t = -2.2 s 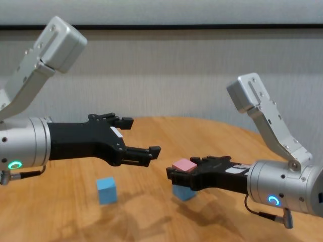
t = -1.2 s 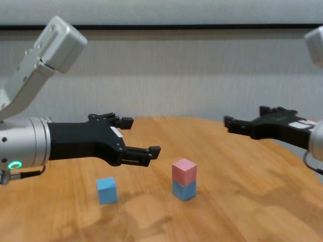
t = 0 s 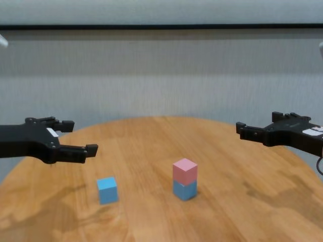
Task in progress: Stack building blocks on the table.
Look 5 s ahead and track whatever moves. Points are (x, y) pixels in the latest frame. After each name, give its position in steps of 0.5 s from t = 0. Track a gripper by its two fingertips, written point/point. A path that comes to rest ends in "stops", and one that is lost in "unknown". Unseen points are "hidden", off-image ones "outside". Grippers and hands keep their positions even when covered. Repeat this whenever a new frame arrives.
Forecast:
blue cube block: (107, 191) (107, 191) (107, 191) (107, 191) (107, 191) (107, 191) (107, 191) (107, 191) (107, 191) (106, 187) (106, 169)
robot's left gripper: (83, 124)/(104, 146) (90, 140)/(108, 163) (96, 151)/(112, 174) (99, 153)/(116, 177) (102, 160)/(117, 185) (102, 165)/(117, 190) (104, 167)/(119, 191) (106, 169)/(120, 193) (107, 175)/(118, 193) (105, 176)/(112, 187) (105, 157)/(112, 166)

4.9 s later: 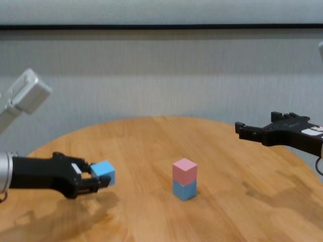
blue cube block: (103, 174) (119, 148) (136, 148) (154, 148) (170, 148) (177, 154) (183, 150) (187, 151) (188, 155) stops
robot's left gripper: (104, 161)/(111, 171) (118, 140)/(127, 149) (137, 134)/(147, 144) (149, 137)/(160, 146) (163, 139)/(173, 148) (171, 142)/(182, 150) (177, 139)/(188, 147) (181, 141)/(192, 149) (181, 145)/(192, 153) stops

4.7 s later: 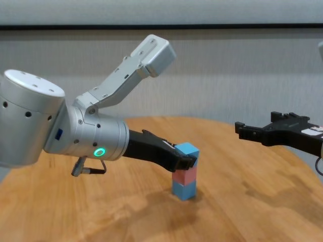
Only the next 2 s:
robot's left gripper: (180, 146)/(192, 154) (178, 140)/(195, 152) (158, 116)/(184, 132) (128, 101)/(156, 116) (119, 102)/(147, 117)

